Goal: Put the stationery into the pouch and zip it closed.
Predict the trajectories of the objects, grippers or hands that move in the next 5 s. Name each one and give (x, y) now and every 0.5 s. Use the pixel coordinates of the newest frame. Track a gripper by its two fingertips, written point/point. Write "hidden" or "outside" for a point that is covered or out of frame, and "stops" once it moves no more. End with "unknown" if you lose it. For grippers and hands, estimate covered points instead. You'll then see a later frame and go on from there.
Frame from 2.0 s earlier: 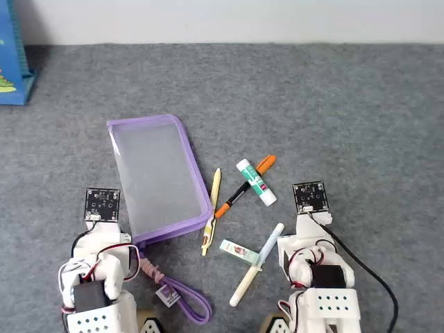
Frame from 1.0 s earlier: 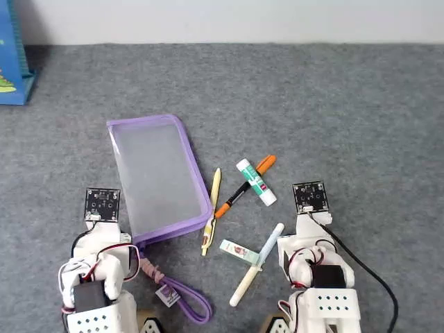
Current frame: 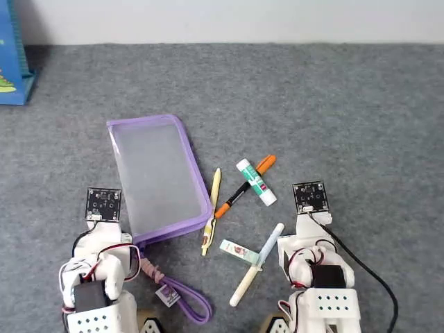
left gripper: (112, 241)/(117, 241) (83, 248)/(89, 247) (51, 266)/(55, 263) (54, 263)/(59, 260) (53, 264)/(58, 261) (49, 268)/(53, 265) stops
right gripper: (287, 236)/(292, 235) (287, 236)/(292, 235) (285, 235)/(290, 233) (276, 229)/(282, 225) (247, 234)/(253, 225) (199, 256)/(207, 240) (180, 274)/(193, 255) (176, 280)/(189, 262) (171, 285)/(184, 268) (181, 275)/(191, 261) (210, 241)/(216, 234)

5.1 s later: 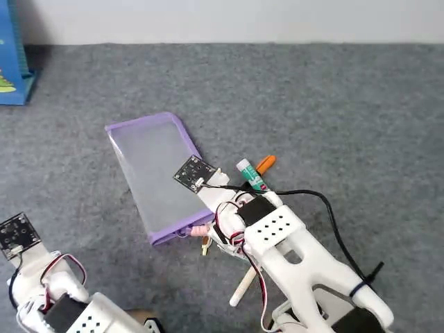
purple mesh zipper pouch: (164, 175) (164, 175) (164, 175) (164, 175) (164, 175) (166, 173) (170, 165) (169, 160) (170, 152) stops
mint green eraser: (239, 252) hidden hidden hidden hidden (235, 261) stops
left gripper: (49, 268)/(53, 265) (50, 266)/(55, 263) (51, 265)/(55, 262) (51, 265)/(55, 262) (51, 265)/(55, 262) (58, 259)/(64, 256) (93, 231)/(108, 229) (126, 219)/(153, 220) (129, 210)/(162, 209) (137, 212)/(173, 216) (135, 205)/(174, 208)
right gripper: (216, 234)/(221, 228) (209, 243)/(216, 234) (198, 248)/(211, 231) (195, 248)/(204, 236) (192, 247)/(198, 239) (195, 239)/(200, 234) (201, 224)/(206, 219) (195, 215)/(201, 209) stops

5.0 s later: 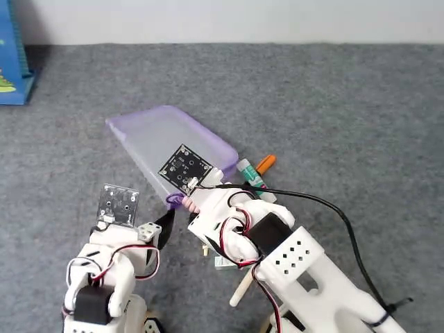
purple mesh zipper pouch: (173, 152) (172, 151) (174, 153) (175, 155) (177, 157) (176, 156) (185, 156) (184, 153) (190, 157) (185, 165) (171, 172)
left gripper: (135, 205)/(174, 208) (139, 196)/(176, 203) (134, 196)/(160, 200) (129, 195)/(145, 198) (125, 195)/(129, 195) (125, 194)/(129, 194) (121, 191)/(155, 193) (128, 185)/(155, 189) (128, 185)/(157, 192) (131, 195)/(147, 200) (125, 200)/(131, 200)
right gripper: (195, 214)/(201, 209) (193, 219)/(198, 214) (203, 216)/(208, 211) (213, 213)/(218, 208) (223, 210)/(228, 205) (249, 196)/(256, 191) (253, 195)/(259, 191) (252, 194)/(259, 189) (247, 207)/(253, 203) (242, 215)/(255, 209) (251, 210)/(271, 199)

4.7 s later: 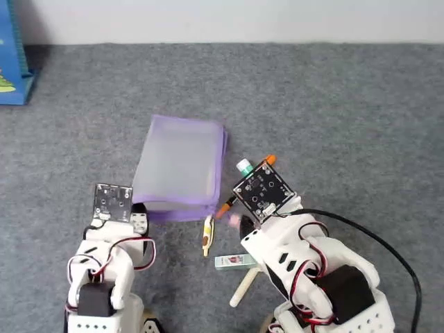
purple mesh zipper pouch: (181, 169) (164, 174) (160, 174) (159, 174) (157, 173) (155, 173) (152, 172) (153, 170) (157, 165) stops
green and white glue stick: (256, 182) (256, 182) hidden hidden hidden hidden (239, 163) (219, 157) (186, 147) (164, 144) (159, 151)
left gripper: (134, 203)/(140, 203) (119, 199)/(125, 198) (116, 199)/(121, 197) (116, 200)/(121, 198) (114, 196)/(119, 195) (108, 186)/(114, 186) (103, 176)/(109, 176) (105, 169)/(111, 170) (111, 165)/(117, 167) (115, 163)/(121, 164) (113, 164)/(120, 164)
right gripper: (243, 216)/(261, 207) (257, 207)/(278, 194) (256, 199)/(276, 186) (251, 192)/(270, 180) (244, 183)/(263, 173) (237, 173)/(256, 164) (229, 163)/(249, 155) (206, 153)/(227, 145) (173, 143)/(195, 133) (160, 136)/(183, 125) (176, 133)/(200, 123)

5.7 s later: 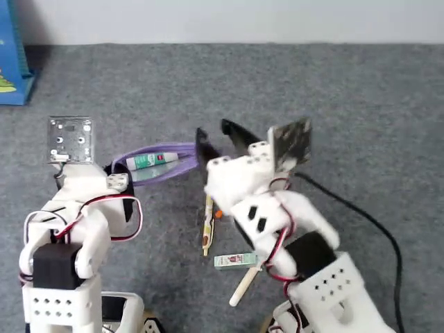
orange and black marker: (246, 187) (246, 187) (246, 187) (246, 187) (248, 186) (250, 185) (254, 185) (259, 186) (257, 195) (243, 181) (220, 163)
left gripper: (111, 164)/(118, 163) (106, 164)/(113, 163) (102, 164)/(109, 163) (97, 164)/(104, 163) stops
right gripper: (199, 128)/(223, 120) (217, 139)/(242, 134) (236, 150)/(260, 149) (254, 161)/(279, 163) (256, 159)/(275, 162) (257, 156)/(272, 160) (259, 152)/(271, 156) (259, 147)/(272, 149) (253, 149)/(266, 150) (240, 138)/(253, 138) (221, 125)/(238, 123)

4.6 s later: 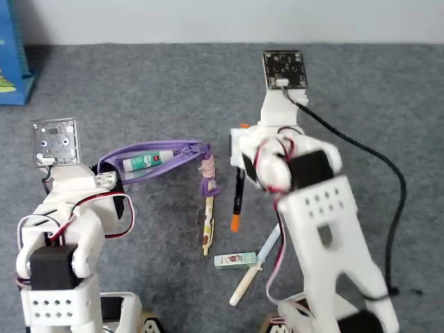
purple mesh zipper pouch: (151, 160) (151, 160) (151, 160) (150, 159) (150, 157) (149, 162) (136, 161) (123, 160) stops
orange and black marker: (240, 178) (214, 160) (189, 142) (178, 133) (172, 136) (160, 163) (149, 165) hidden hidden hidden hidden
yellow click pen: (209, 212) (209, 212) (209, 212) (209, 212) (209, 212) (209, 212) (209, 212) (209, 212) (209, 211) (210, 210) (224, 213)
left gripper: (97, 164)/(104, 162) (97, 164)/(104, 162) (97, 164)/(104, 162) (97, 164)/(104, 162) (98, 164)/(105, 162) (95, 165)/(102, 163) (82, 168)/(89, 165) (70, 170)/(77, 167) stops
right gripper: (237, 135)/(250, 135) (218, 123)/(235, 120) (199, 111)/(220, 106) (186, 107)/(207, 102) (175, 106)/(195, 99) (162, 136)/(185, 118) (191, 143)/(216, 131) (207, 161)/(233, 156) (205, 175)/(225, 174) (209, 175)/(220, 175) (217, 174)/(225, 173)

